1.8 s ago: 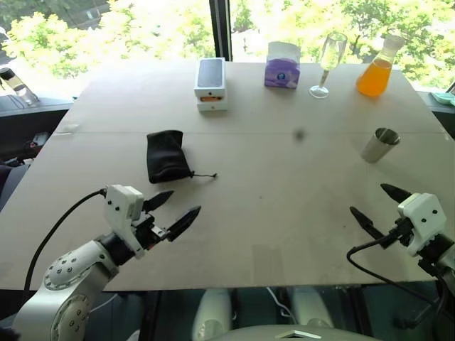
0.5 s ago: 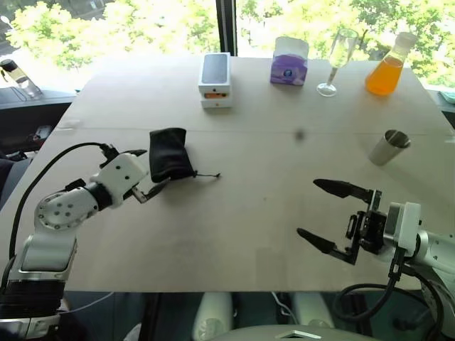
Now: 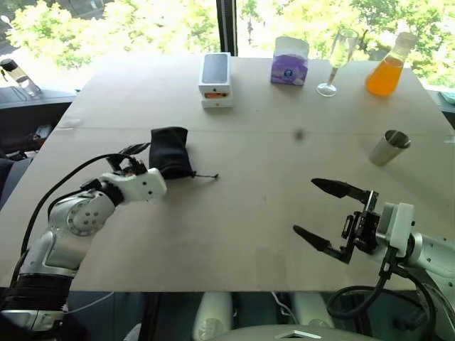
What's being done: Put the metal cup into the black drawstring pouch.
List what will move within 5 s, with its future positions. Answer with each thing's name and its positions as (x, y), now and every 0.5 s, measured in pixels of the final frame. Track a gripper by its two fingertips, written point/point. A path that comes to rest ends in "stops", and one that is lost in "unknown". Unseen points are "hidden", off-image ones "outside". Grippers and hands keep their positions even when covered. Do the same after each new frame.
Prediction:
black drawstring pouch: (170, 153) (169, 153) (169, 151) (194, 154) (218, 158) (242, 161) (244, 160) (246, 160) (245, 162) (244, 163) (240, 164)
metal cup: (390, 147) (390, 147) (390, 147) (390, 147) (390, 147) (388, 147) (381, 146) (347, 147) (312, 157) (277, 167) (261, 173)
left gripper: (151, 143)/(169, 168) (148, 145)/(166, 169) (154, 148)/(166, 163) (188, 151)/(198, 163) (222, 155)/(230, 162) (255, 158)/(262, 161) (257, 158)/(264, 161) (259, 158)/(266, 161) (260, 156)/(265, 163) (261, 155)/(264, 164) (264, 157)/(268, 163)
right gripper: (311, 180)/(293, 226) (315, 182)/(296, 225) (316, 184)/(296, 227) (340, 167)/(323, 197) (365, 150)/(350, 168) (387, 134)/(375, 142) (384, 134)/(373, 142) (359, 139)/(348, 146) (323, 150)/(316, 155) (287, 161)/(283, 164) (269, 165)/(266, 168)

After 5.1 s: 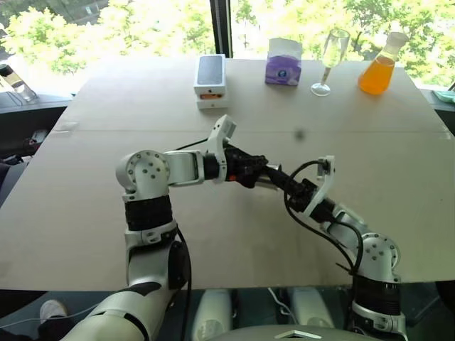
black drawstring pouch: (240, 163) (238, 158) (237, 153) (234, 151) (230, 150) (234, 154) (239, 165) (242, 169) (245, 173) (261, 181) (268, 175)
metal cup: (259, 174) (253, 165) (248, 156) (248, 155) (244, 154) (240, 156) hidden hidden hidden hidden hidden
left gripper: (264, 157)/(268, 162) (262, 154)/(267, 161) (260, 151)/(265, 160) (256, 148)/(261, 156) (252, 140)/(258, 145) (258, 147)/(263, 152) (262, 160)/(268, 169) (263, 163)/(268, 171) (264, 166)/(268, 173) (269, 177)/(271, 182) (270, 176)/(271, 179)
right gripper: (267, 166)/(263, 168) (264, 156)/(261, 159) (262, 146)/(258, 149) (262, 146)/(258, 150) (254, 153)/(250, 157) (248, 162)/(245, 167) (246, 174)/(244, 181) (244, 174)/(242, 181) (242, 175)/(240, 181) (265, 178)/(259, 191) (270, 172)/(262, 187)

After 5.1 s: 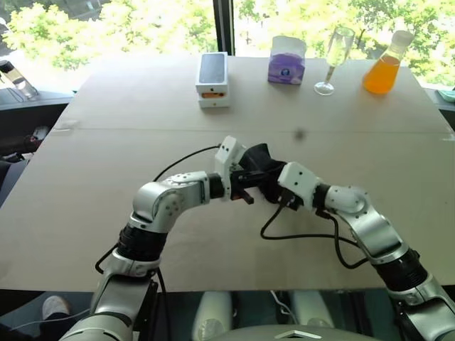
black drawstring pouch: (267, 173) (269, 167) (266, 168) (260, 173) (257, 175) stops
left gripper: (269, 174)/(270, 177) (270, 173)/(271, 176) (266, 177)/(266, 180) (258, 185)/(259, 188) (254, 185)/(255, 188) (252, 187)/(253, 190) stops
right gripper: (269, 170)/(260, 185) (280, 165)/(271, 182) (297, 168)/(287, 183) (311, 178)/(299, 191) (289, 181)/(278, 195) (280, 182)/(277, 186) (292, 169)/(290, 173) (298, 173)/(293, 178) (295, 186)/(287, 196) (287, 185)/(279, 194) (283, 179)/(276, 188)

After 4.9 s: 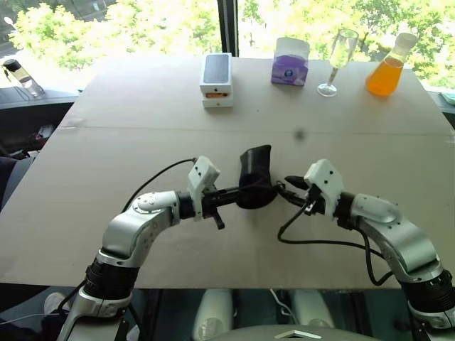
left gripper: (253, 189)/(254, 192) (254, 188)/(254, 191) (256, 179)/(263, 189) (267, 174)/(280, 188) (276, 167)/(291, 185) (282, 168)/(293, 181) (281, 172)/(292, 185) (282, 176)/(288, 182) (281, 185)/(284, 189) (275, 188)/(279, 195) (271, 186)/(278, 199)
right gripper: (284, 178)/(276, 188) (279, 182)/(276, 188) (281, 179)/(279, 183) (283, 171)/(281, 176) (284, 167)/(283, 171) (284, 168)/(283, 172) (283, 168)/(282, 172) (284, 170)/(282, 174) (294, 160)/(291, 165) (313, 157)/(308, 162) (321, 166)/(313, 171)

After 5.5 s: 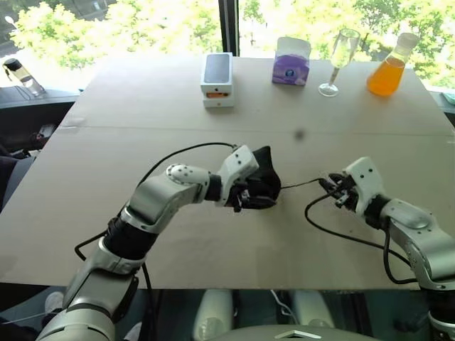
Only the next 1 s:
left gripper: (267, 184)/(277, 203) (226, 148)/(242, 157) (187, 170)/(210, 180)
right gripper: (329, 175)/(318, 180) (349, 188)/(328, 206) (374, 202)/(348, 223)

